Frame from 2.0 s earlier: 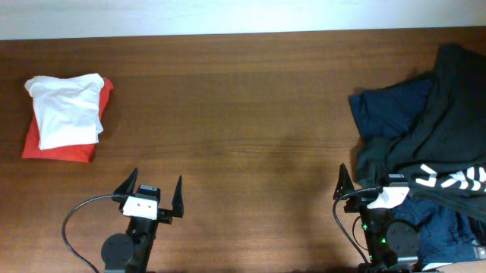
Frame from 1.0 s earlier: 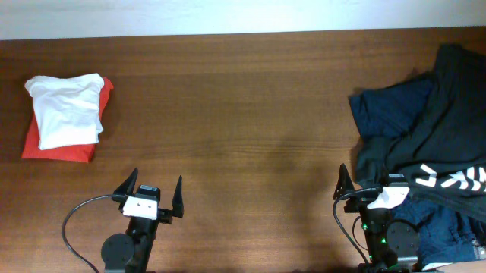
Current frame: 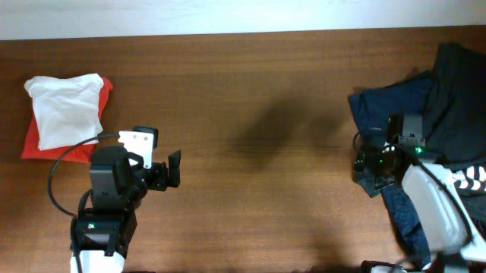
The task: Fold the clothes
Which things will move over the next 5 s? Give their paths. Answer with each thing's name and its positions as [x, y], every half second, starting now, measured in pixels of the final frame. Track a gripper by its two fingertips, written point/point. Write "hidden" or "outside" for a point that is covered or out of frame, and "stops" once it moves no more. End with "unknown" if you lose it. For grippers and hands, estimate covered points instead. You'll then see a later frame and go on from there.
dark green Nike T-shirt: [443, 140] [432, 136] [373, 128] [331, 128] [299, 123] [267, 118] [244, 119] [234, 129] [224, 139] [225, 119] [233, 80]
robot's left gripper: [138, 149]/[178, 154] [139, 149]/[178, 154] [139, 151]/[179, 155] [157, 152]/[193, 159] [191, 135]/[191, 135] [198, 162]/[227, 152] [245, 169]/[263, 162] [177, 182]/[177, 182] [125, 192]/[125, 192] [129, 191]/[129, 191] [23, 51]/[23, 51]
robot's right gripper: [361, 161]/[397, 173] [370, 145]/[371, 145] [264, 132]/[265, 132] [269, 123]/[307, 116] [310, 131]/[350, 129] [318, 132]/[358, 130] [318, 133]/[359, 132] [333, 132]/[374, 137] [318, 199]/[346, 208] [338, 198]/[338, 198] [418, 49]/[419, 49]

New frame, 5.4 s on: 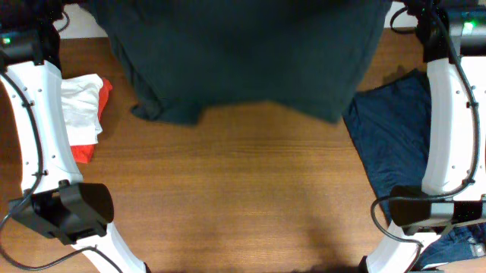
dark green Nike T-shirt: [239, 49] [232, 83] [239, 126] [228, 119] [228, 115] stops
robot's left gripper: outside [119, 90]/[119, 90] [125, 194]/[125, 194] [113, 159]/[113, 159] [128, 128]/[128, 128] [157, 138]/[174, 134] [175, 177]/[189, 178] [180, 159]/[180, 159] [119, 142]/[149, 130] [119, 169]/[134, 162] [121, 178]/[135, 171]
robot's right gripper: outside [385, 103]/[385, 103] [368, 206]/[368, 206] [350, 153]/[350, 153] [347, 128]/[349, 128] [338, 145]/[353, 149] [338, 147]/[353, 151] [338, 148]/[353, 152] [338, 150]/[354, 154] [338, 151]/[354, 155] [340, 158]/[347, 159]

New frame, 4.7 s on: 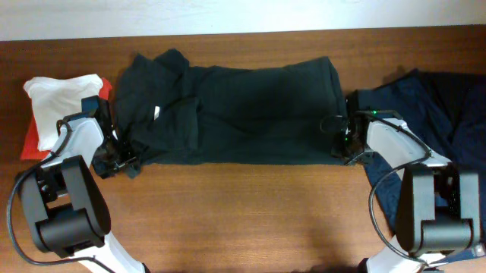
dark green Nike T-shirt: [226, 112] [226, 114] [223, 137] [223, 137] [223, 137] [223, 137] [223, 137] [223, 137] [223, 139] [223, 144] [223, 150]
robot's left gripper: [116, 175]/[134, 166] [127, 173]/[127, 173] [81, 191]/[93, 188] [119, 172]/[131, 171] [121, 181]/[140, 179] [113, 161]/[113, 161] [104, 185]/[126, 183] [91, 188]/[91, 188] [109, 170]/[115, 168] [106, 193]/[112, 190] [105, 136]/[125, 130]
robot's right gripper: [337, 154]/[352, 158] [340, 158]/[347, 160] [345, 184]/[351, 186] [345, 184]/[352, 185] [345, 184]/[352, 185] [345, 184]/[352, 185] [345, 184]/[352, 185] [345, 184]/[352, 185] [347, 183]/[350, 184] [349, 196]/[350, 196] [352, 117]/[352, 117]

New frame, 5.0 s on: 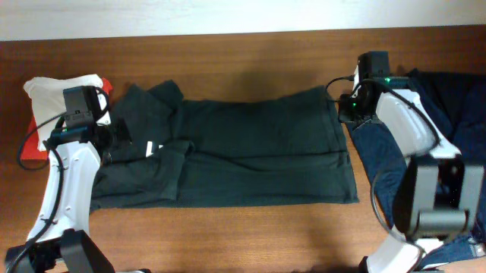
dark green Nike T-shirt: [223, 150] [223, 150] [223, 150] [223, 150] [225, 156] [228, 168] [226, 175] stops
robot's left gripper: [104, 142]/[125, 136] [122, 87]/[141, 84] [141, 90]/[141, 90] [139, 102]/[139, 102] [140, 106]/[140, 106] [124, 145]/[124, 145] [111, 178]/[111, 178] [99, 200]/[113, 195] [138, 155]/[153, 151] [164, 153]/[172, 151] [178, 152]/[178, 152]
robot's right gripper: [351, 117]/[351, 117] [391, 120]/[397, 122] [360, 105]/[368, 107] [316, 84]/[331, 83] [324, 95]/[324, 95] [353, 126]/[354, 126] [366, 160]/[367, 160] [359, 181]/[370, 182] [348, 170]/[361, 172] stops

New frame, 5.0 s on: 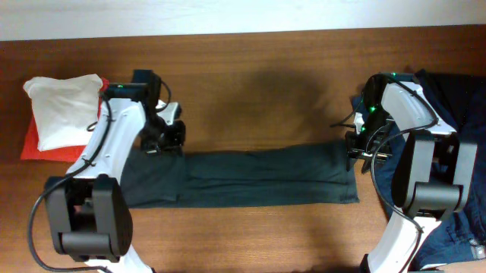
dark green Nike T-shirt: [226, 177] [226, 177] [226, 177] [220, 177] [228, 177] [218, 178] [216, 175] stops
robot's left gripper: [181, 153]/[181, 153] [186, 174]/[191, 174] [204, 179]/[217, 181] [112, 144]/[133, 137] [110, 145]/[134, 136] [110, 145]/[134, 136] [110, 146]/[134, 136] [110, 146]/[134, 136] [110, 146]/[134, 137] [121, 176]/[151, 171] [139, 187]/[150, 183]
robot's right gripper: [348, 170]/[361, 173] [348, 170]/[361, 173] [347, 170]/[362, 173] [339, 179]/[342, 180] [325, 150]/[325, 150] [265, 164]/[267, 164] [238, 172]/[256, 165] [224, 153]/[240, 146] [236, 148]/[239, 147] [303, 138]/[323, 138] [306, 141]/[325, 142]

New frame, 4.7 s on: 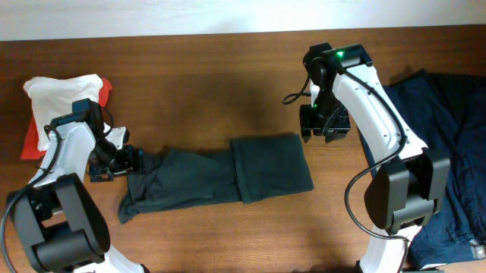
dark green Nike T-shirt: [216, 175] [211, 176] [184, 171] [204, 170] [209, 168] [209, 168] [209, 169] [209, 169] [209, 169] [209, 169] [219, 169]
robot's left gripper: [116, 178]/[146, 172] [140, 188]/[140, 188] [142, 158]/[142, 158] [221, 153]/[221, 153] [236, 147]/[254, 147] [162, 144]/[183, 136] [166, 159]/[186, 151] [166, 159]/[186, 151] [166, 160]/[186, 152] [165, 160]/[186, 152] [162, 141]/[179, 136]
robot's right gripper: [306, 141]/[325, 141] [307, 141]/[326, 141] [328, 137]/[348, 138] [327, 137]/[349, 138] [326, 137]/[350, 138] [212, 164]/[234, 149] [249, 183]/[249, 183] [209, 172]/[227, 161] [239, 178]/[240, 178] [268, 189]/[271, 187] [241, 172]/[245, 171]

